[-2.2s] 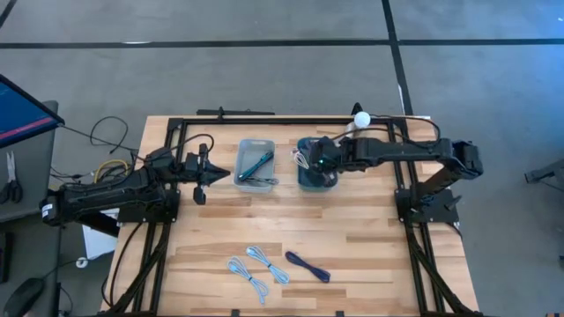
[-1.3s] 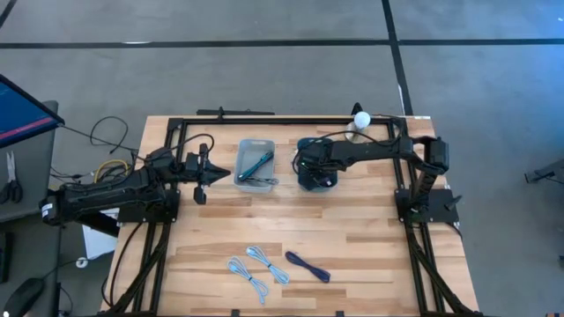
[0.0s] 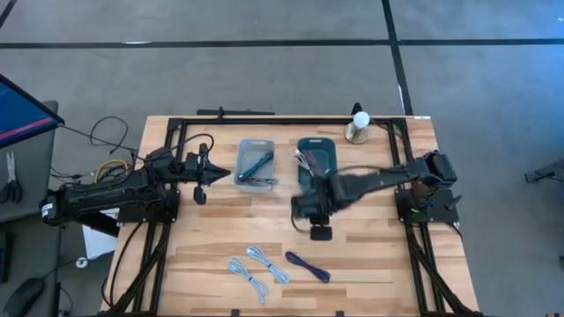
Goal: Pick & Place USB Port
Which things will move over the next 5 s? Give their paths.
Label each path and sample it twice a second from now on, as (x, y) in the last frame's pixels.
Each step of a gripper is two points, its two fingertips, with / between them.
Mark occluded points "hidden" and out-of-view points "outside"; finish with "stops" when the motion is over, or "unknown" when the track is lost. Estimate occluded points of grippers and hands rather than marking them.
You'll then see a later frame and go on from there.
robot's right gripper: (313, 217)/(313, 210) (330, 194)/(333, 188) (337, 208)/(338, 202) (335, 220)/(334, 214) (327, 210)/(328, 204) (322, 208)/(322, 203) (325, 221)/(325, 216) (327, 243)/(327, 238) (314, 262)/(316, 257) (317, 268)/(321, 260) (316, 277)/(320, 268)

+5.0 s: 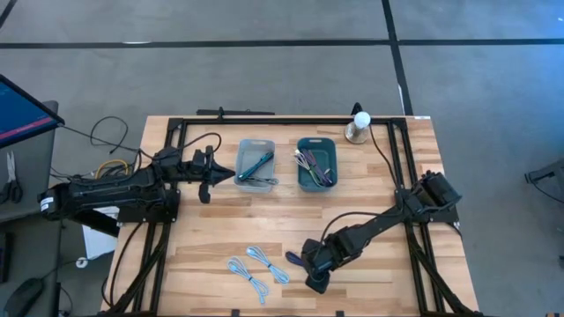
dark blue coiled cable: (308, 267) (308, 267) (309, 264) (310, 232) (300, 207) (282, 195) (262, 188) (249, 181) (243, 177) stops
robot's right gripper: (316, 277)/(320, 268) (319, 282)/(321, 276) (319, 278)/(319, 278) (322, 234)/(322, 234) (318, 209)/(318, 209) (290, 202)/(290, 202) (269, 194)/(269, 194) (254, 189)/(254, 189) (248, 180)/(248, 180) (247, 184)/(247, 184) (246, 187)/(246, 187)

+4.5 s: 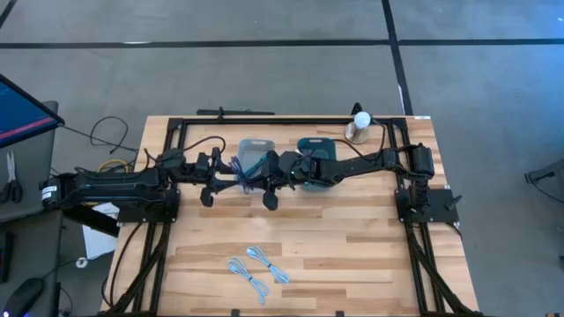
dark blue coiled cable: (241, 175) (241, 176) (242, 176) (244, 174) (250, 165) (256, 156) (263, 154) stops
robot's left gripper: (241, 173)/(239, 182) (241, 174)/(240, 180) (242, 177)/(242, 177) (242, 176)/(242, 176) (245, 158)/(245, 158) (255, 155)/(255, 155) (255, 148)/(257, 151) (249, 160)/(247, 167) (227, 183)/(224, 188) (226, 194)/(224, 197) (226, 193)/(224, 197)
robot's right gripper: (247, 184)/(247, 184) (246, 187)/(246, 187) (246, 188)/(247, 187) (255, 192)/(255, 184) (276, 199)/(275, 187) (296, 199)/(296, 189) (300, 201)/(299, 193) (307, 197)/(308, 189) (320, 202)/(322, 196) (315, 214)/(317, 208) (307, 205)/(309, 199)

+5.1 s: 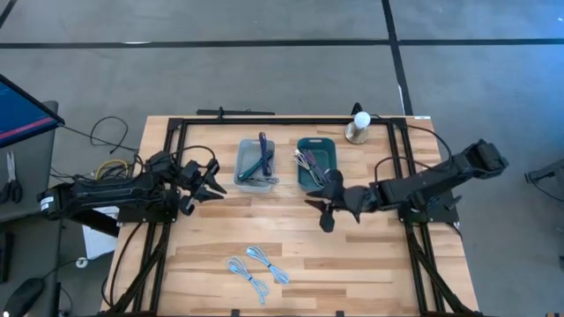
robot's right gripper: (305, 202)/(306, 196) (294, 224)/(295, 219) (286, 233)/(289, 228) (282, 241)/(284, 236) (278, 263)/(280, 258) (276, 273)/(277, 268) (275, 274)/(276, 269) (274, 280)/(275, 276) (275, 281)/(277, 276) (266, 286)/(267, 280) (266, 271)/(268, 265)

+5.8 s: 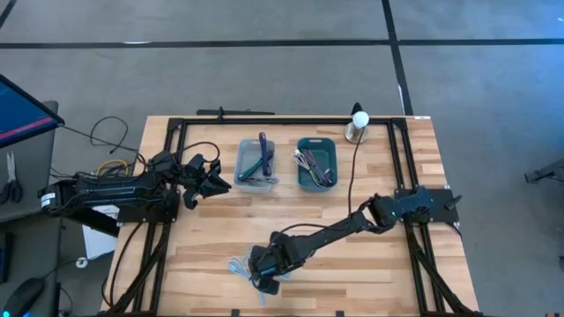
light blue coiled cable: (266, 267) (267, 260) (277, 233) (286, 204) (296, 191) (304, 177) (316, 162) (316, 159) (315, 165) stops
robot's right gripper: (266, 267)/(266, 266) (268, 258)/(268, 257) (277, 227)/(277, 227) (290, 197)/(290, 197) (298, 184)/(298, 184) (305, 172)/(305, 172) (311, 158)/(311, 158) (313, 158)/(313, 158) (313, 163)/(313, 163) (310, 159)/(312, 157) (303, 163)/(306, 160)

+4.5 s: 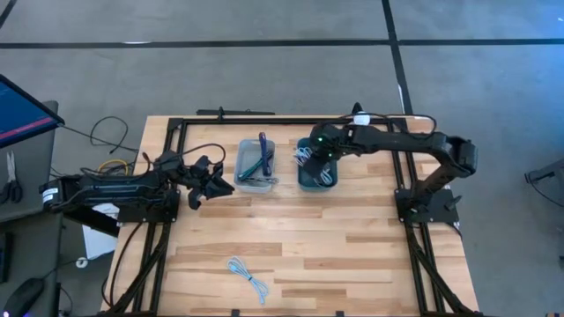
robot's left gripper: (234, 190)/(232, 193) (235, 190)/(233, 193) (235, 190)/(233, 194) (232, 199)/(230, 202) (238, 211)/(236, 215) (247, 230)/(245, 234) (245, 250)/(243, 254) (242, 257)/(239, 261) (242, 257)/(238, 264) stops
robot's right gripper: (310, 159)/(312, 157) (303, 163)/(306, 160) (303, 165)/(304, 162) (297, 160)/(298, 156) (298, 169)/(300, 165) (300, 167)/(302, 163) (307, 168)/(309, 164) stops

